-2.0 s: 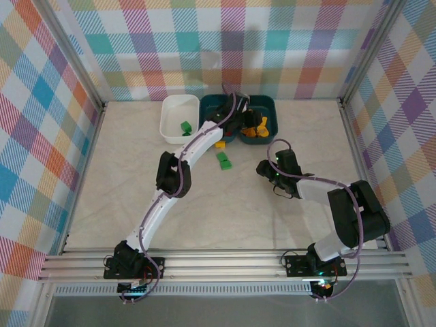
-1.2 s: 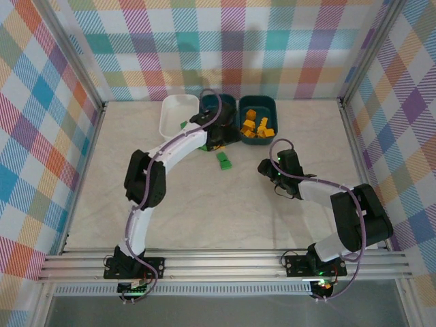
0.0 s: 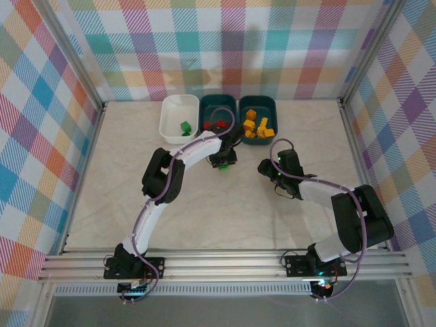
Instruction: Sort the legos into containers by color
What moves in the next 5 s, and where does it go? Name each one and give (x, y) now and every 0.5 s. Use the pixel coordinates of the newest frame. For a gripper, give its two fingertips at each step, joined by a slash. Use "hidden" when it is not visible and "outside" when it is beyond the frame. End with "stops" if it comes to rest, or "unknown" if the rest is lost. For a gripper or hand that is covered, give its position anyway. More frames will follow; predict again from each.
green lego brick: (223, 166) hidden (178, 123) (181, 126) (183, 128) (185, 130) stops
green lego brick: hidden (221, 157) (221, 157) (222, 157) (222, 158) (222, 158) (222, 157) (193, 126) (183, 129) (180, 132) (178, 134)
robot's left gripper: (219, 165)/(227, 164) (215, 151)/(223, 150) (174, 121)/(181, 118) (178, 124)/(195, 117) (220, 154)/(238, 153) (213, 158)/(225, 156) (218, 156)/(225, 155) (192, 122)/(198, 120) (178, 128)/(183, 124) (176, 129)/(182, 125) (175, 132)/(187, 126)

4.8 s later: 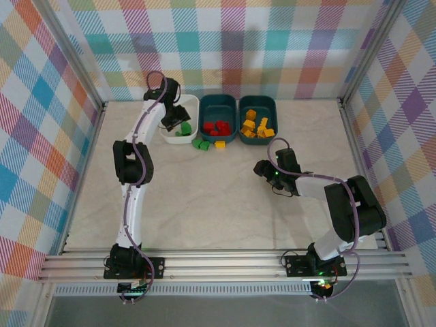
green lego brick: (197, 143) hidden hidden (197, 145) hidden hidden hidden hidden hidden hidden (179, 163)
robot's left gripper: (174, 127)/(185, 121) (199, 146)/(215, 145) (188, 161)/(198, 160) (170, 161)/(172, 160) (172, 144)/(174, 143) (176, 156)/(191, 153) (182, 147)/(198, 143) (183, 147)/(198, 142) (180, 148)/(194, 144) (167, 162)/(180, 158) (168, 155)/(183, 150)

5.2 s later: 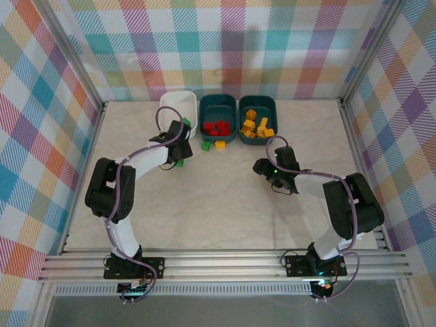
green lego brick: (179, 163) hidden hidden hidden hidden (169, 119) stops
robot's left gripper: (168, 156)/(184, 151) (174, 162)/(186, 160) (177, 161)/(186, 160) (176, 117)/(183, 113) (175, 120)/(195, 114) (193, 152)/(211, 152) (199, 142)/(213, 143) (202, 144)/(210, 145) (197, 148)/(204, 149) (182, 131)/(189, 131) (169, 121)/(183, 118)

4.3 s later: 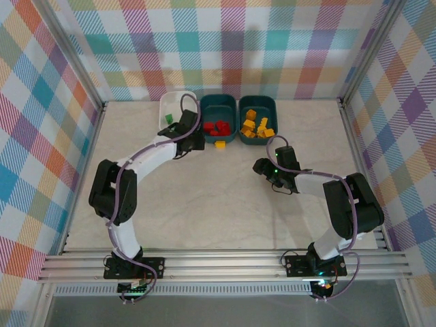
yellow lego brick: (220, 144) hidden hidden hidden hidden hidden hidden hidden (265, 127) stops
robot's left gripper: (192, 140)/(198, 140) (169, 117)/(176, 115) (155, 126)/(178, 118) (145, 185)/(165, 171) (147, 181)/(165, 166) (148, 181)/(166, 167) (148, 181)/(167, 167) (150, 183)/(169, 169) (154, 181)/(173, 167) (148, 169)/(168, 156) (127, 175)/(144, 159)
robot's right gripper: (256, 167)/(268, 175) (256, 167)/(268, 175) (235, 164)/(251, 168) (217, 147)/(235, 149) (211, 144)/(228, 145) (213, 143)/(227, 144) (217, 148)/(226, 148) (230, 134)/(239, 135) (254, 116)/(266, 119) (252, 122)/(275, 126) (262, 144)/(286, 145)

